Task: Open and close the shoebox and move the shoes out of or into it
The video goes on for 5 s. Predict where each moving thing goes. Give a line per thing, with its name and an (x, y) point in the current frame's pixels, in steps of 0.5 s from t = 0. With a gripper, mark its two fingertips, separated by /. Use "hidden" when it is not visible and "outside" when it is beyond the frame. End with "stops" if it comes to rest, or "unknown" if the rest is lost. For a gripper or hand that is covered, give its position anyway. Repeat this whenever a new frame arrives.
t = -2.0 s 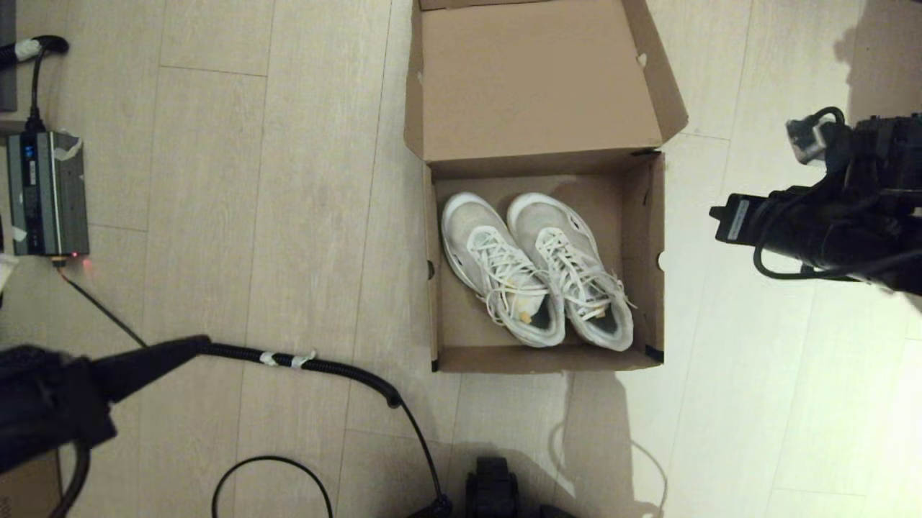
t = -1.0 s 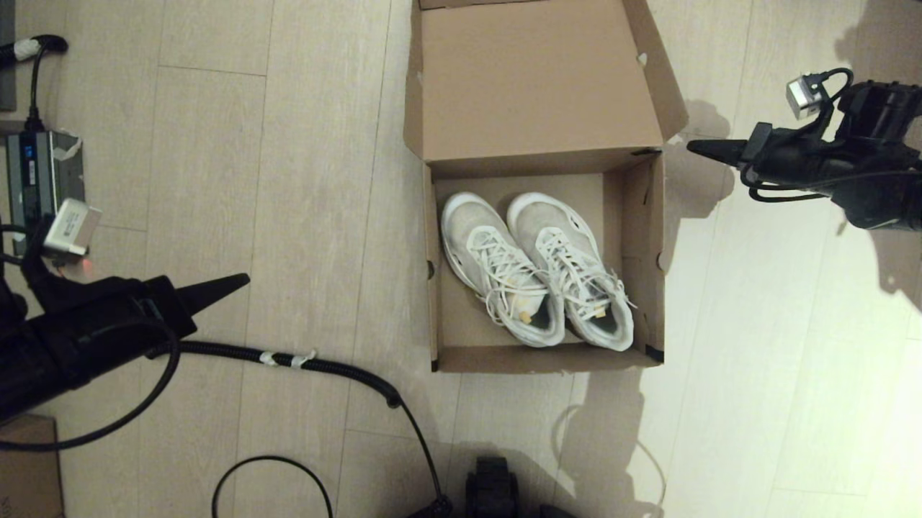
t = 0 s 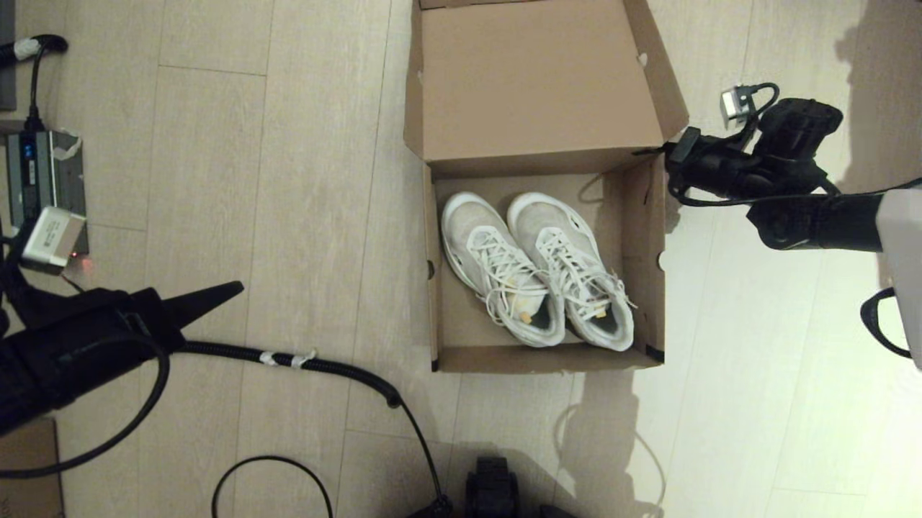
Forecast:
brown cardboard shoebox: (545, 176) (541, 191) (538, 207) (541, 218) (542, 219) (541, 219) (539, 220) (541, 226) (542, 233) (548, 241) (553, 248)
white sneaker with yellow tag: (500, 270) (489, 283) (478, 295) (477, 304) (477, 305) (477, 305) (478, 307) (480, 314) (484, 322) (489, 330) (493, 335)
white sneaker: (573, 269) (561, 289) (549, 310) (545, 324) (545, 325) (545, 325) (545, 327) (549, 332) (552, 337) (557, 344) (562, 350)
robot's left gripper: (225, 296)/(226, 296) (225, 286)/(226, 286) (242, 260)/(243, 259) (308, 222)/(309, 221) (349, 168)/(350, 168) (383, 135)/(384, 134) (424, 161)/(424, 160) (440, 177)/(441, 177) (436, 207)/(437, 206) (437, 229)/(437, 228) (438, 205)/(438, 205)
robot's right gripper: (633, 142)/(633, 143) (635, 155)/(635, 156) (634, 203)/(634, 203) (652, 240)/(653, 240) (675, 230)/(676, 230) (671, 232)/(672, 232) (667, 230)/(669, 230) (665, 221)/(666, 222) (667, 217)/(668, 217) (705, 207)/(707, 207) (705, 209)/(707, 209)

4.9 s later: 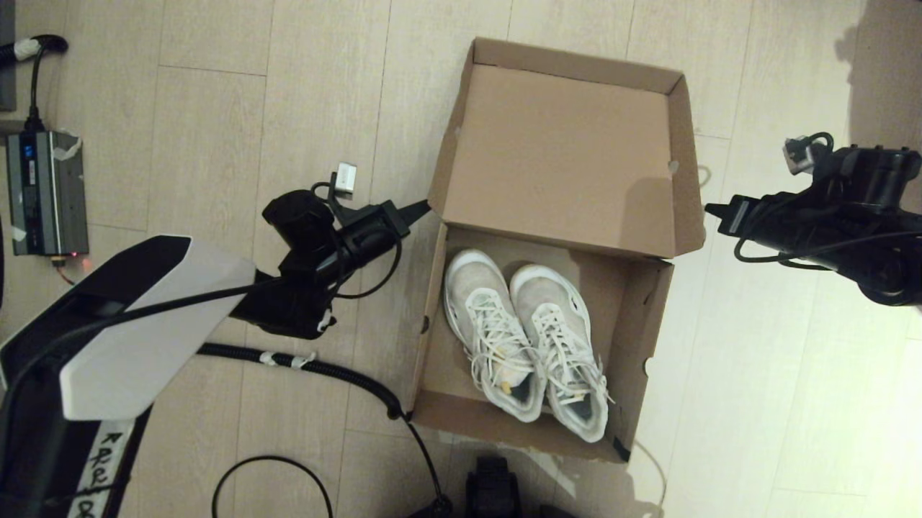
brown cardboard shoebox: (553, 248) (553, 248) (553, 248) (553, 248) (553, 248) (553, 243) (556, 227) (559, 208) (569, 187) (580, 173) (588, 175)
white sneaker with yellow tag: (493, 335) (493, 335) (493, 335) (493, 335) (493, 335) (493, 335) (493, 333) (493, 331) (498, 318) (502, 313) (503, 312)
white sneaker: (562, 350) (562, 350) (562, 350) (562, 350) (562, 350) (562, 350) (562, 347) (562, 343) (567, 330) (572, 324) (572, 324)
robot's left gripper: (435, 208)/(435, 208) (444, 216)/(445, 215) (428, 228)/(429, 227) (413, 197)/(414, 197) (434, 186)/(434, 186) (446, 190)/(447, 190) (445, 171)/(446, 171) (452, 146)/(452, 145) (459, 124)/(459, 123) (460, 99)/(460, 98) (458, 51)/(458, 49)
robot's right gripper: (708, 208)/(710, 209) (695, 205)/(697, 206) (688, 189)/(689, 190) (684, 176)/(685, 177) (671, 166)/(672, 167) (664, 159)/(664, 160) (665, 145)/(665, 147) (669, 127)/(668, 129) (697, 96)/(697, 98) (750, 59)/(749, 63) (815, 17)/(813, 22)

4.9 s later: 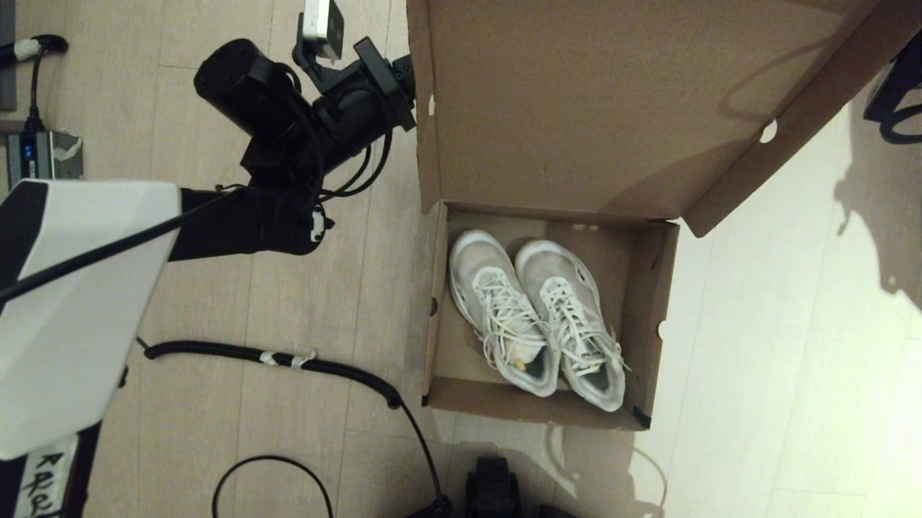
brown cardboard shoebox: (588, 173) (593, 187) (594, 229) (594, 288) (582, 324) (552, 321) stops
robot's left gripper: (458, 57)/(458, 56) (457, 1)/outside outside (505, 90)/(505, 88) (545, 267)/(545, 266) (497, 253)/(499, 254) (315, 303)/(316, 304) (120, 459)/(123, 459) outside outside outside
robot's right gripper: (805, 22)/(803, 26) (877, 3)/(874, 8) (909, 58)/(905, 64) outside/(919, 221) (897, 353)/(893, 356) (807, 434)/(806, 434) (874, 483)/(877, 482) outside outside outside outside

